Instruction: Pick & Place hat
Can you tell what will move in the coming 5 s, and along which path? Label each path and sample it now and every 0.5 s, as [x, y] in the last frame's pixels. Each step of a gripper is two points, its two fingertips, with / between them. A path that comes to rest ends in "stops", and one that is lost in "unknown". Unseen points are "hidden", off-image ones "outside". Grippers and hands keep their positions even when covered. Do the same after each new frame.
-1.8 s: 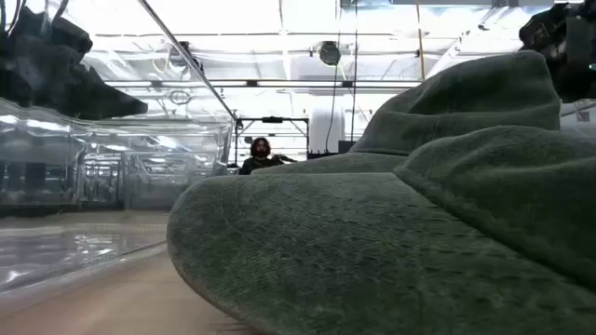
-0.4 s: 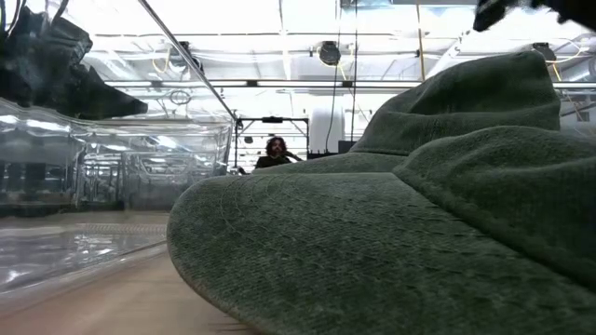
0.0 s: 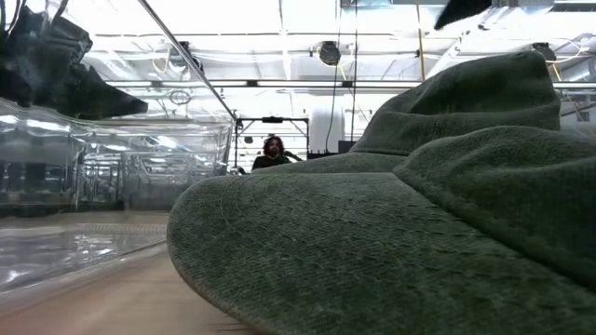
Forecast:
dark green baseball cap: hidden hidden hidden hidden hidden [575, 104] [534, 77] [465, 32] [414, 9] [389, 13] [387, 7]
robot's right gripper: [457, 15]/[442, 33] [577, 87]/[555, 99] outside/[594, 167] outside outside outside [559, 81]/[559, 81] outside outside outside outside

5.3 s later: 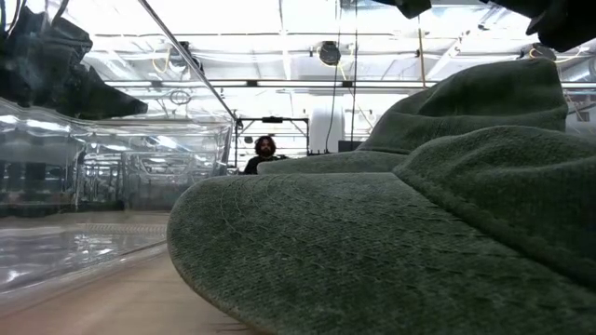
dark green baseball cap: [406, 3] [379, 16] [357, 28] [346, 36] [312, 48] [290, 50] [267, 52] [262, 57] [263, 47] [272, 25] [286, 6]
robot's left gripper: [160, 106]/[160, 104] [159, 43]/[158, 37] [159, 59]/[159, 54] [188, 57]/[187, 41] [260, 36]/[267, 4] [269, 31]/[275, 13] [246, 12]/[246, 11] [222, 11]/[222, 9] [203, 16]/[202, 14] outside outside
robot's right gripper: outside outside [364, 6]/[364, 6] [359, 15]/[359, 15] [325, 36]/[325, 36] [324, 29]/[324, 29] [324, 20]/[325, 19] [318, 43]/[323, 45] [315, 34]/[316, 43] [335, 8]/[325, 20] [342, 48]/[333, 31]

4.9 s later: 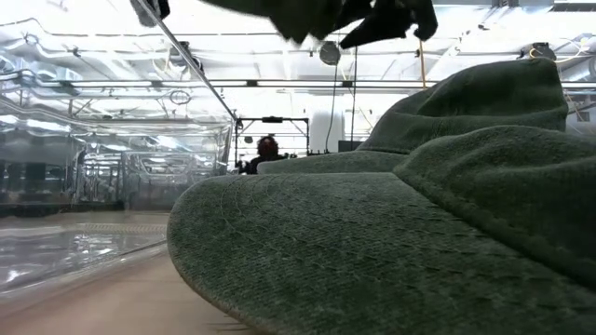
dark green baseball cap: [279, 7] [294, 4] [289, 4] [284, 4] [283, 4] [293, 4] [294, 4] [294, 3] hidden hidden hidden
robot's right gripper: [343, 47]/[332, 32] [332, 45]/[334, 29] [317, 21]/[314, 32] outside outside [337, 6]/outside outside outside outside outside outside

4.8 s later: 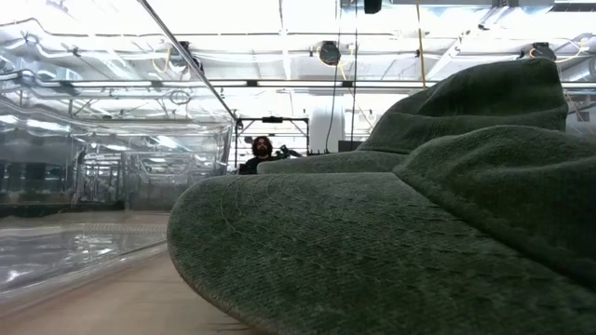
dark green baseball cap: hidden hidden hidden [347, 29] [277, 42] [278, 56] [281, 57] [284, 58] [274, 37] [269, 34] [261, 47]
robot's left gripper: outside outside outside outside [243, 7]/[247, 10] outside/[273, 0] outside/[273, 3] outside outside/[262, 9] outside/[261, 10] outside
robot's right gripper: outside outside outside outside [302, 5]/[302, 5] [284, 7]/[284, 7] outside [287, 10]/[287, 10] outside outside [271, 7]/[271, 7]

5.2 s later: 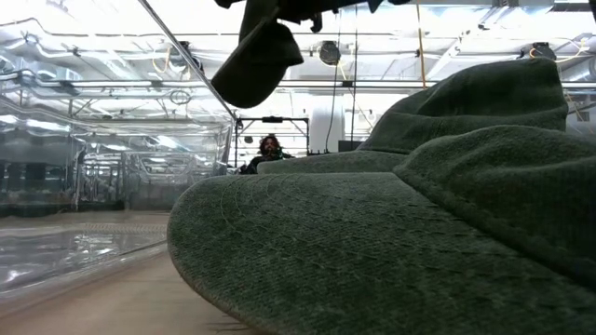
dark green baseball cap: [257, 54] [242, 53] [228, 55] [215, 59] [201, 63] [204, 82] [205, 135] [202, 148] [198, 158] [196, 163] [194, 167]
robot's left gripper: outside [252, 1]/[267, 11] [240, 14]/[241, 15] [215, 12]/[215, 12] [215, 30]/[215, 31] [211, 55]/[211, 56] [216, 107]/[216, 107] [210, 118]/[210, 118] [208, 128]/[207, 128] [207, 139]/[205, 140] [207, 138]/[207, 137]
robot's right gripper: [264, 13]/[264, 13] [255, 2]/[255, 3] [255, 18]/[256, 19] [258, 30]/[260, 31] [264, 42]/[265, 44] [277, 49]/[277, 50] [283, 59]/[283, 60] [283, 73]/[284, 73] [278, 88]/[279, 89] [275, 94]/[277, 94] [275, 94]/[277, 94]

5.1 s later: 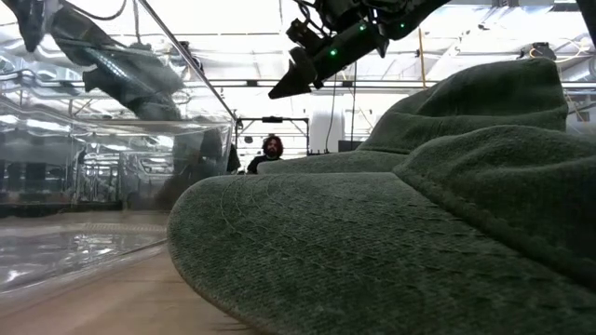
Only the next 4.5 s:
dark green baseball cap: [194, 167] [196, 168] [196, 168] [196, 168] [196, 168] [195, 167] [195, 164] [194, 161] [191, 142] [197, 144]
robot's left gripper: [207, 133]/[206, 132] [205, 120]/[210, 113] [206, 118]/[211, 104] [239, 67]/[242, 56] [240, 124]/[246, 126] [228, 137]/[236, 147] [222, 144]/[230, 150] [213, 145]/[213, 145] [212, 105]/[211, 105] [228, 105]/[228, 105]
robot's right gripper: [276, 95]/[277, 95] [273, 76]/[274, 77] [330, 35]/[329, 38] outside/[393, 3] [392, 8]/[392, 11] stops

